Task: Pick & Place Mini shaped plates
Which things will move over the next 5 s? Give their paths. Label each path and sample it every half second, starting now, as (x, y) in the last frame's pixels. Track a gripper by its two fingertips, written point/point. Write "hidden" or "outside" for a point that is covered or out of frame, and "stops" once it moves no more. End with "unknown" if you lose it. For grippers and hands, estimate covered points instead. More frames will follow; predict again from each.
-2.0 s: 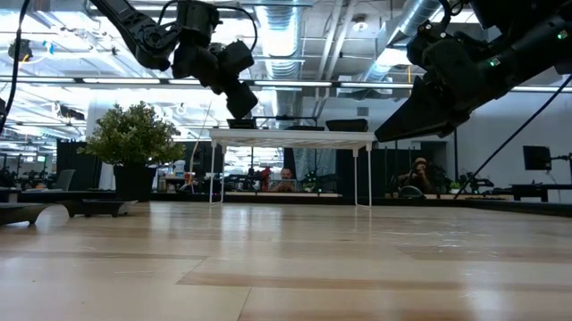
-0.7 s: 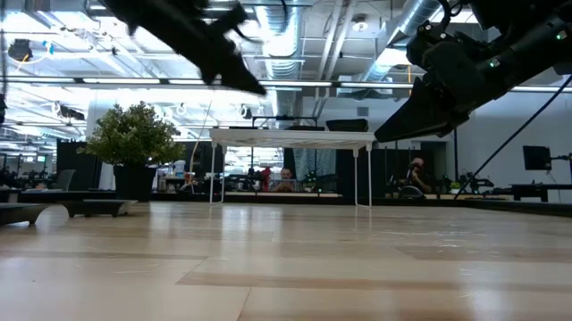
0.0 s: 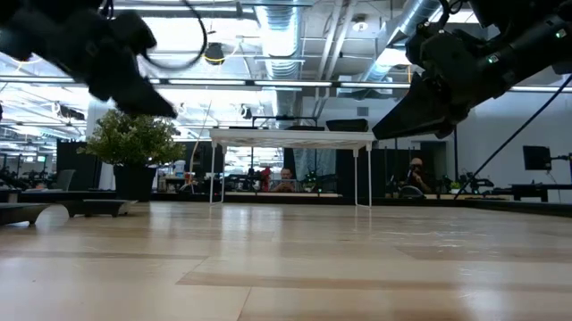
small black plate: (95, 208) (95, 208) (95, 208) (95, 208) (95, 208) (95, 208) (103, 205) (112, 202) (129, 183) (164, 143) (189, 115)
robot's left gripper: (179, 129)/(173, 124) (140, 178)/(137, 171) (116, 206)/(114, 203) (111, 210)/(108, 207) (108, 225)/(105, 223) (107, 226)/(105, 225) (109, 223)/(109, 223) (116, 218)/(115, 218) (130, 193)/(130, 193) (161, 158)/(160, 157) (191, 116)/(192, 115)
robot's right gripper: (376, 132)/(377, 135) (373, 165)/(374, 166) stops

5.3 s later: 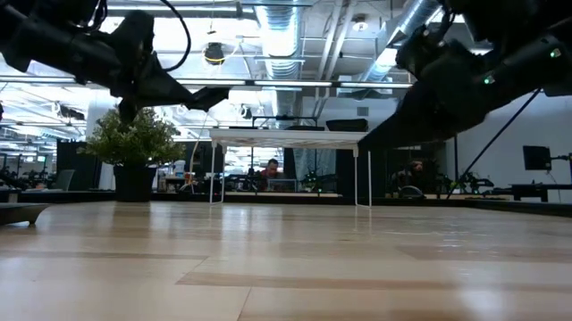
small black plate: (205, 98) (214, 89) (217, 81) (220, 67) (235, 57) (249, 67) (248, 78) (248, 109) (242, 117) stops
robot's left gripper: (193, 115)/(194, 114) (199, 115)/(199, 114) (204, 97)/(205, 96) (201, 86)/(202, 86) (226, 73)/(227, 73) (236, 81)/(236, 81) (234, 89)/(234, 89) (237, 124)/(238, 123) (227, 129)/(228, 129) stops
robot's right gripper: (361, 148)/(361, 149) (370, 107)/(365, 108) (363, 108)/(359, 109) (361, 101)/(356, 103) (357, 96)/(354, 98) (358, 97)/(354, 99) (358, 98)/(354, 100) stops

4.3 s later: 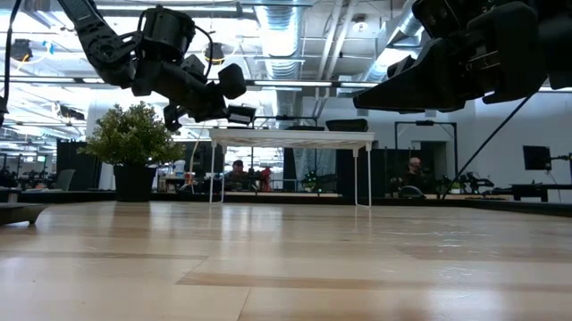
small black plate: (241, 115) (241, 115) (241, 114) (243, 114) (242, 117) (240, 128) stops
robot's left gripper: (227, 128)/(228, 128) (227, 128)/(228, 127) (227, 128)/(228, 127) (229, 128)/(230, 128) (229, 127)/(230, 127) (227, 129)/(233, 125) (245, 100)/(250, 97) (191, 94)/(186, 87) (58, 211)/(44, 204) (48, 225)/(34, 219) (55, 222)/(42, 216)

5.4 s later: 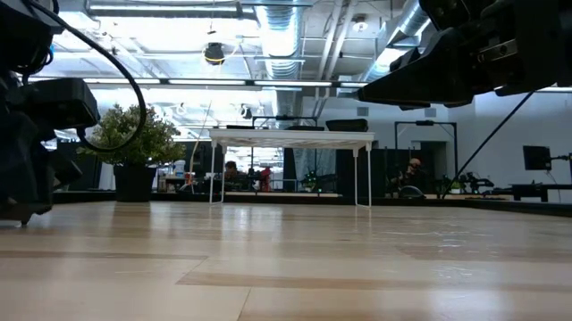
small black plate: (11, 213) (9, 214) (8, 214) (56, 187) (135, 149) (169, 127) (192, 118) (207, 106) (225, 76) (246, 80) (254, 92)
robot's left gripper: (49, 237)/(36, 232) (35, 238)/(20, 231) (22, 234)/(21, 234) (72, 197)/(72, 197) (163, 150)/(163, 150) (179, 131)/(179, 130) (187, 120)/(187, 120) (201, 118)/(201, 117) (212, 83)/(213, 83) (236, 70)/(236, 70) (238, 107)/(238, 107)
robot's right gripper: (365, 93)/(360, 95) (365, 95)/(361, 97) (365, 95)/(361, 97) (365, 95)/(361, 97) (365, 95)/(361, 97) (361, 97)/(357, 99) (333, 110)/(332, 109) (310, 88)/(312, 88) (296, 66)/(298, 66) (299, 94)/(300, 93) (303, 115)/(304, 113)

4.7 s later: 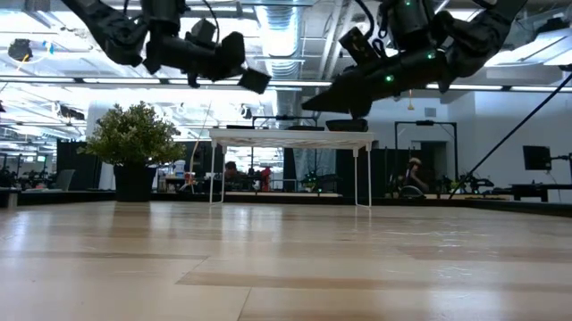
small black plate: (255, 81) (253, 99) (251, 116) (247, 111) (243, 114) (240, 126) stops
robot's left gripper: (243, 83)/(243, 83) (239, 114)/(239, 114) (240, 119)/(240, 119) (239, 115)/(239, 115) (234, 115)/(234, 115) (232, 116)/(234, 116) (234, 116)/(239, 114) (240, 114)/(244, 114) (236, 108)/(238, 108) (236, 127)/(237, 128) (236, 136)/(237, 137)
robot's right gripper: (301, 105)/(302, 104) (303, 114)/(304, 112) (303, 114)/(304, 113) (303, 114)/(304, 113) (303, 114)/(304, 113) (302, 113)/(303, 111) (302, 113)/(303, 111) (303, 113)/(303, 112) (305, 118)/(305, 117) stops

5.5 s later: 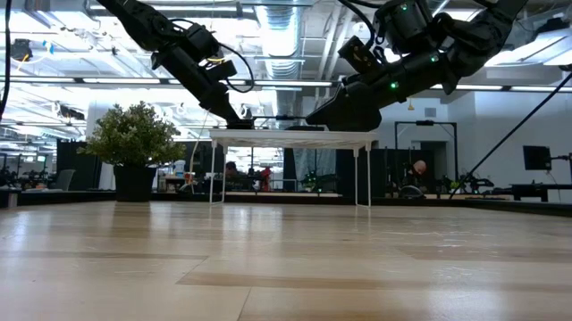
robot's left gripper: (236, 136)/(237, 137) (237, 136)/(237, 136) (237, 136)/(237, 136) (237, 136)/(237, 136) (236, 135)/(237, 137) (237, 135)/(237, 137) (238, 120)/(238, 121) (239, 123)/(240, 125) (242, 131)/(242, 133) (237, 135)/(237, 136) (236, 136)/(236, 137)

